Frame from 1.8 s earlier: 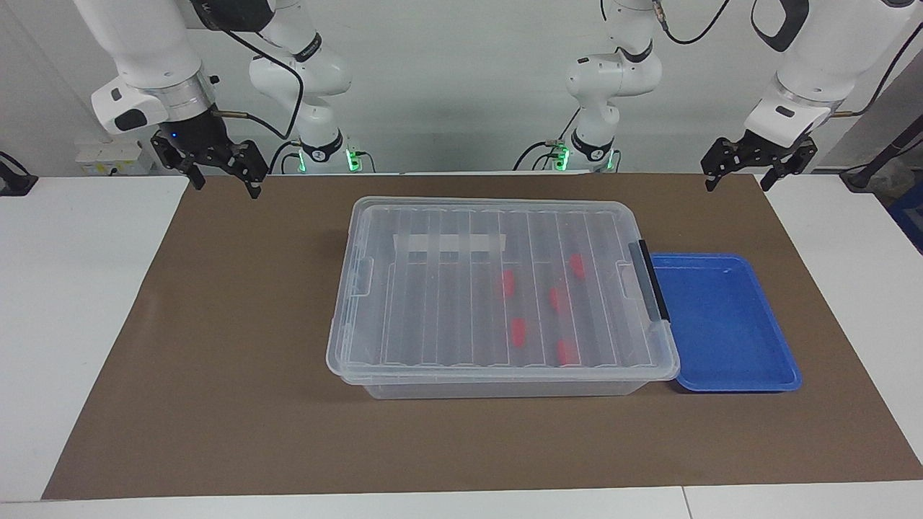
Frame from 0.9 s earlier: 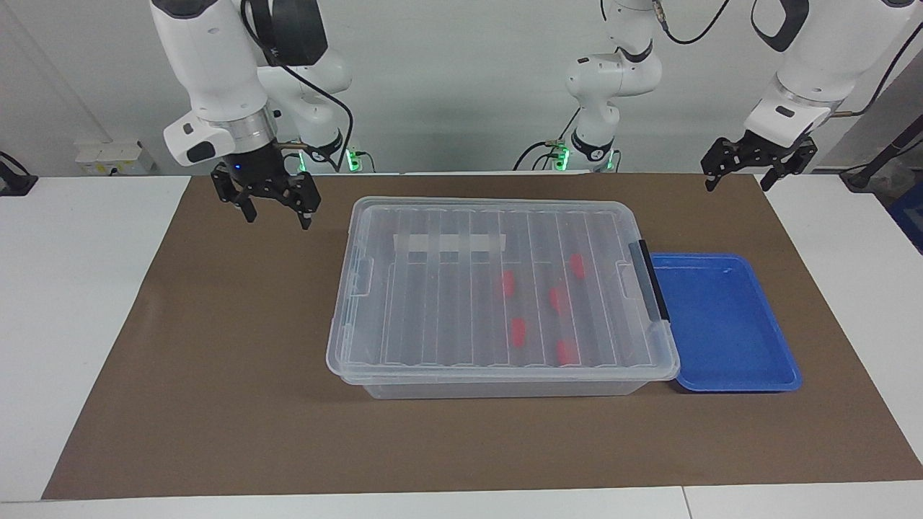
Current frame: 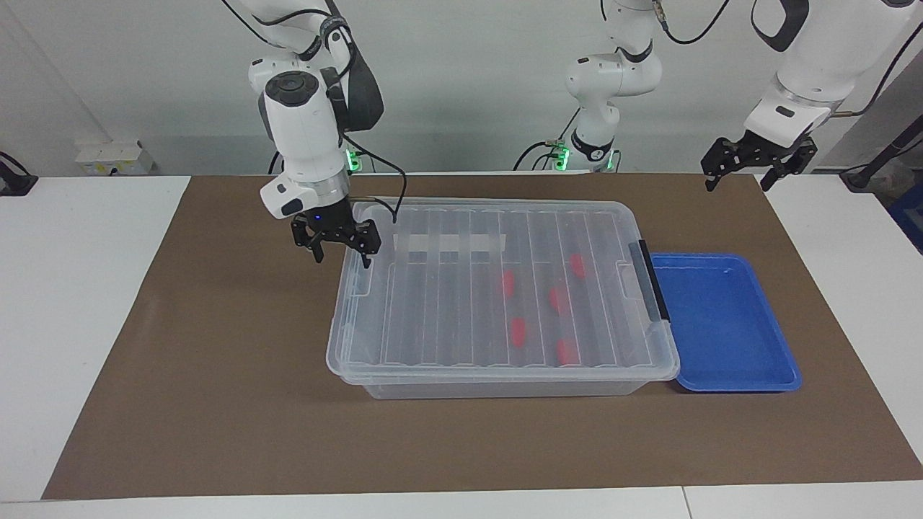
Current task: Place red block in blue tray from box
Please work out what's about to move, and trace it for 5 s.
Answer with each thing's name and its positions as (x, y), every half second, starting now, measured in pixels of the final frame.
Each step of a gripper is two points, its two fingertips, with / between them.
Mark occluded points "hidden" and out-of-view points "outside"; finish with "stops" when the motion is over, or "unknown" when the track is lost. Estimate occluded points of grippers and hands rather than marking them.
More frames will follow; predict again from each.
clear plastic lid: (499, 287) (499, 287) (471, 287) (417, 287) (386, 287) stops
robot's right gripper: (322, 260)/(366, 265) (318, 252)/(360, 258) (274, 258)/(318, 260) (229, 257)/(274, 256) (201, 256)/(247, 254) (194, 257)/(241, 254) (181, 240)/(230, 241) (216, 207)/(265, 214) (205, 180)/(257, 187) (202, 187)/(252, 195) (199, 187)/(249, 195)

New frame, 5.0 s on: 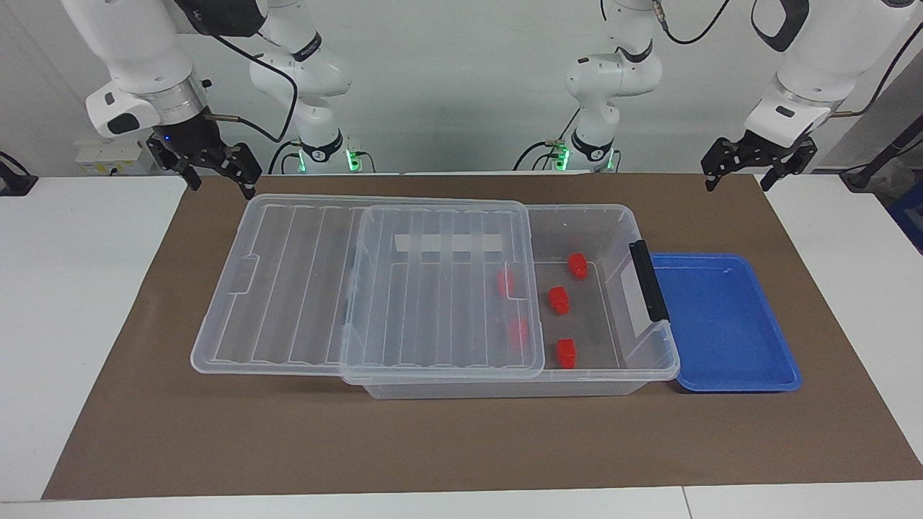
robot's left gripper: (710, 187)/(761, 187) (710, 187)/(761, 187) (710, 187)/(761, 187) (710, 187)/(761, 187) (710, 187)/(761, 187) (710, 187)/(761, 187) (710, 187)/(761, 187) (702, 186)/(751, 182) (637, 221)/(678, 207) (571, 261)/(609, 253) (549, 271)/(585, 264)

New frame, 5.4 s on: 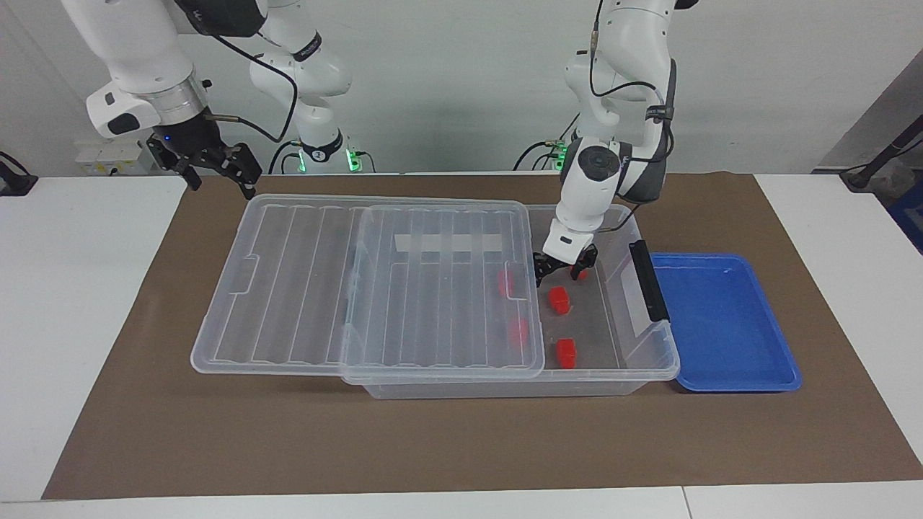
clear plastic lid: (379, 287) (379, 287) (379, 287) (379, 287) (379, 287) (379, 287) (379, 287) (379, 287) (398, 287) (419, 287) (458, 287)
red block: (558, 300) (558, 300) (559, 299) (632, 264) (716, 251) (738, 277) (725, 303) (719, 318) stops
robot's left gripper: (536, 285)/(570, 278) (535, 297)/(566, 291) (546, 296)/(559, 293) (599, 263)/(612, 258) (716, 235)/(733, 236) (715, 280)/(730, 280) (719, 291)/(733, 291) (703, 312)/(717, 312) (701, 314)/(714, 314) (688, 309)/(725, 308) (720, 253)/(762, 254)
robot's right gripper: (199, 187)/(249, 195) (199, 187)/(249, 195) (199, 187)/(249, 195) (199, 187)/(249, 195) (200, 205)/(225, 209) (181, 243)/(182, 243) (199, 255)/(199, 255) (208, 262)/(209, 262) (229, 270)/(229, 270) (267, 270)/(267, 270) (317, 264)/(317, 264)

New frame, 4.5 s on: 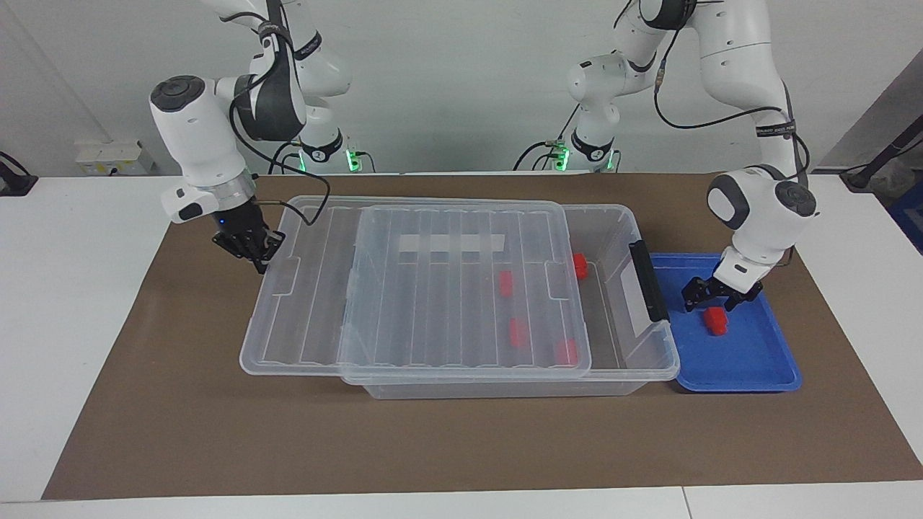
clear plastic lid: (421, 287) (462, 287) (489, 287) (496, 287) stops
robot's left gripper: (689, 307)/(726, 307) (723, 247)/(765, 248) (735, 188)/(782, 189) (718, 189)/(767, 193) (695, 209)/(744, 211) (694, 209)/(741, 207) (699, 207)/(747, 204) stops
robot's right gripper: (270, 270)/(270, 270) (320, 264)/(321, 264) (334, 261)/(334, 261) (339, 261)/(339, 261) (339, 261)/(339, 261) (311, 256)/(316, 256) (225, 230)/(265, 236) (187, 197)/(236, 207) (194, 197)/(242, 207) stops

